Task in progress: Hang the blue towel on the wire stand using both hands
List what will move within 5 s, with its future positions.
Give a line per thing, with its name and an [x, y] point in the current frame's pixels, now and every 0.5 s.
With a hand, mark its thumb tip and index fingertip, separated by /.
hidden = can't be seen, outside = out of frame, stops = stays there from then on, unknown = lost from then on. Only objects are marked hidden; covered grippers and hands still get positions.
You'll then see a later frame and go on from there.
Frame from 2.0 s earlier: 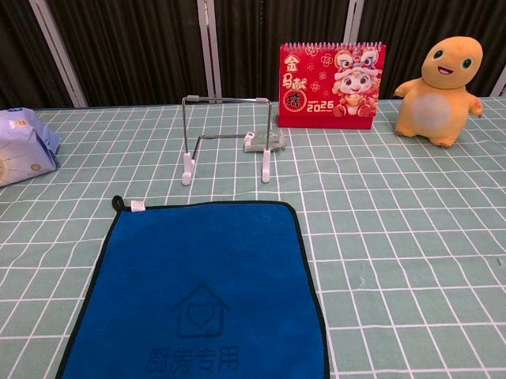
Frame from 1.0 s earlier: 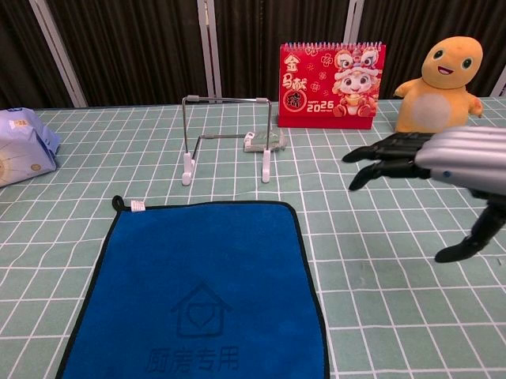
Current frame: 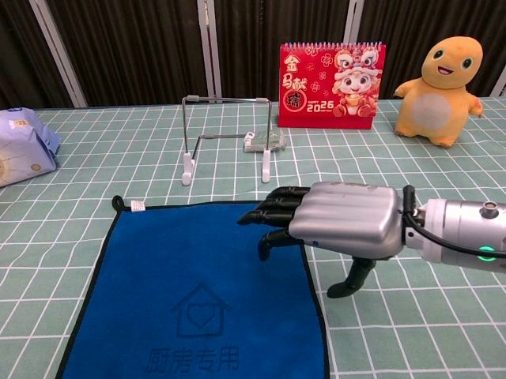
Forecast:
right robot hand: [329, 294]/[263, 259] [311, 299]/[247, 267] [305, 286]/[243, 254] [314, 280]/[251, 251] [323, 283]/[260, 254] [317, 285]/[254, 255] [306, 277]/[247, 250] [294, 270]/[245, 250] [279, 260]/[270, 259] [279, 262]/[270, 260] [278, 257]/[269, 256]

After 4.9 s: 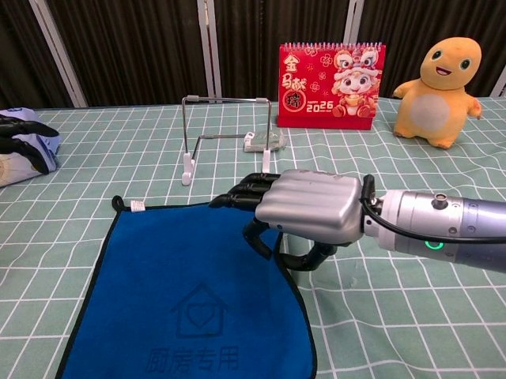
blue towel: [197, 295] [196, 295] [195, 295] [195, 295] [195, 295] [194, 293] [191, 292] [191, 292] [191, 292] [193, 292] [197, 284]
left robot hand: [0, 225]/[46, 171] [58, 267]/[92, 236] [87, 291]/[115, 272] [94, 293]/[118, 278] [105, 289]/[123, 280] [93, 290]/[116, 282] [81, 292]/[107, 283] [84, 292]/[106, 282] [93, 290]/[108, 284] [95, 285]/[105, 280] [99, 261]/[109, 255]
right robot hand: [278, 258]/[270, 257] [277, 254]/[269, 252] [277, 252]/[269, 250] [277, 253]/[269, 251] [277, 252]/[268, 250] [276, 249]/[268, 248] [276, 249]/[268, 246] [277, 250]/[268, 249] [277, 251]/[269, 249] [278, 250]/[270, 249] [288, 233]/[278, 230]

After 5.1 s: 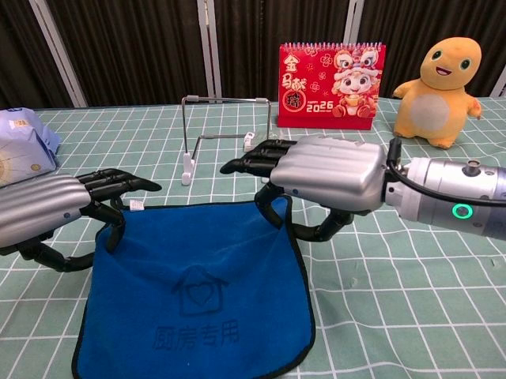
blue towel: [198, 283] [212, 218] [233, 109] [232, 73] [234, 73] [231, 99] [228, 113] [234, 121] [239, 133] stops
left robot hand: [100, 257]/[110, 250] [106, 175]/[116, 163] [134, 61]/[142, 45] [143, 25]/[149, 13] [147, 36]/[152, 24] [143, 72]/[148, 60] [140, 89]/[146, 78] [142, 103]/[150, 80] [127, 113]/[141, 41] [82, 96]/[92, 14] outside
right robot hand: [289, 229]/[280, 227] [300, 138]/[290, 133] [327, 37]/[317, 29] [325, 26]/[317, 15] [324, 33]/[316, 21] [321, 53]/[314, 45] [317, 70]/[310, 61] [323, 81]/[312, 63] [339, 97]/[310, 42] [369, 92]/[338, 32] outside

